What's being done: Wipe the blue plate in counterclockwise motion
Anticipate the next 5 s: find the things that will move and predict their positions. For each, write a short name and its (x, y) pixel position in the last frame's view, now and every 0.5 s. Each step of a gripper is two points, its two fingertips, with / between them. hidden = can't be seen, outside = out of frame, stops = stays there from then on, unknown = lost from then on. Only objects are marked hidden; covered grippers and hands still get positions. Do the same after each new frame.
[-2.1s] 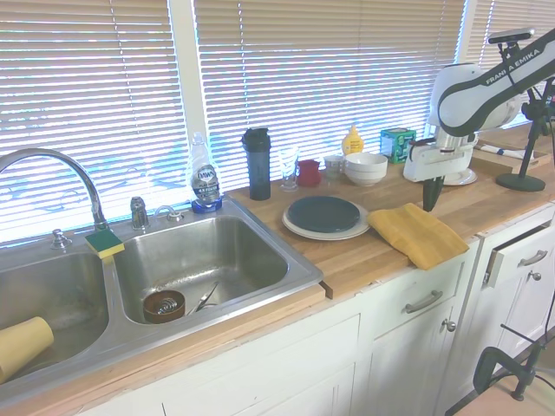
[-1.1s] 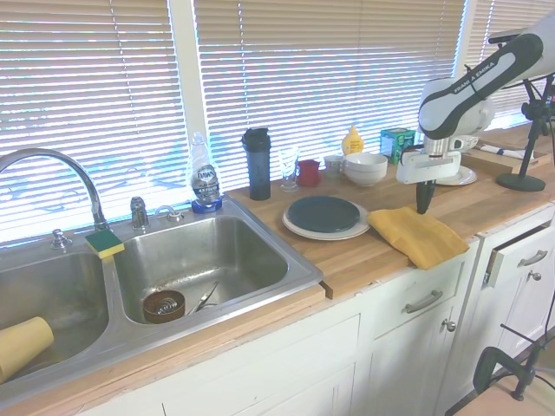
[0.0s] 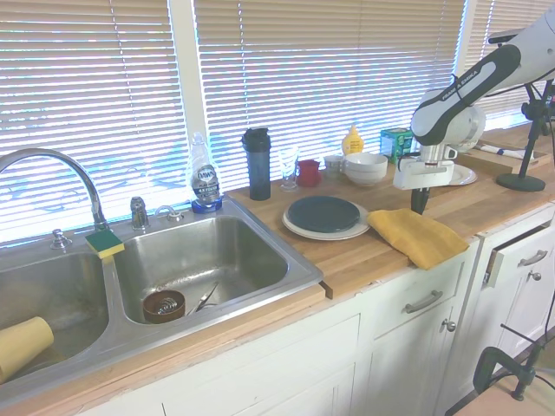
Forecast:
yellow cloth: (417, 237) (417, 237) (417, 238) (416, 239) (416, 239) (416, 240) (416, 240) (415, 239) (413, 237) (410, 225) (406, 206)
gripper: (416, 221)/(416, 221) (415, 221)/(415, 221) (416, 222)/(416, 222) (419, 222)/(413, 223) (423, 221)/(407, 223) (439, 208)/(420, 209) (434, 208)/(417, 212) (417, 229)/(405, 232) (408, 229)/(404, 230) (413, 223)/(412, 223) (412, 193)/(412, 193)

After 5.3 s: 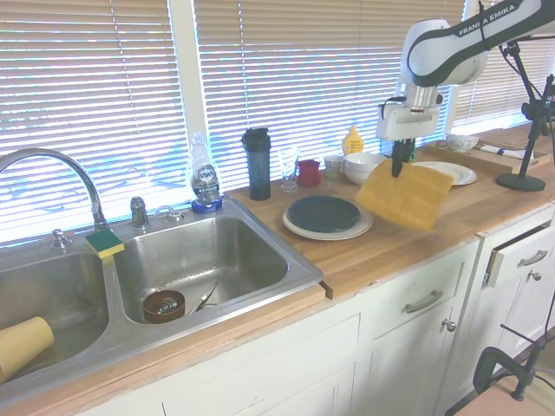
yellow cloth: (404, 194) (373, 190) (343, 185) (317, 184) (323, 190) (322, 201) (326, 207) (320, 211) (311, 216) (324, 218) (337, 218)
blue plate: (323, 214) (323, 214) (323, 214) (323, 214) (323, 214) (323, 214) (323, 214) (324, 214) (324, 215) (331, 215) (336, 215)
gripper: (400, 179)/(400, 179) (376, 150)/(375, 150) (334, 145)/(333, 145) (311, 163)/(311, 163) (318, 171)/(318, 171) (320, 190)/(319, 190) (330, 201)/(329, 201) (323, 205)/(323, 205) (311, 208)/(311, 209) (321, 216)/(321, 216) (344, 215)/(344, 215)

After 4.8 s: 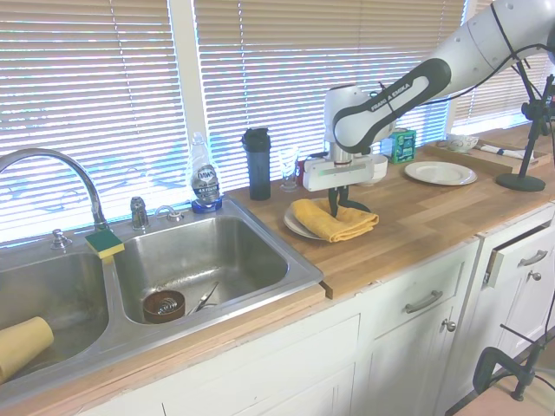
yellow cloth: (335, 219) (341, 216) (339, 214) (323, 213) (321, 219) (337, 218) (349, 212) (340, 210) (343, 205) (372, 201) (396, 203)
gripper: (335, 216)/(335, 216) (350, 213)/(350, 213) (344, 208)/(344, 208) (326, 207)/(326, 207) (317, 212)/(316, 212) (342, 214)/(342, 214) (357, 207)/(357, 207) (340, 203)/(340, 203) (340, 201)/(340, 201) (379, 183)/(378, 183) (402, 201)/(402, 201)

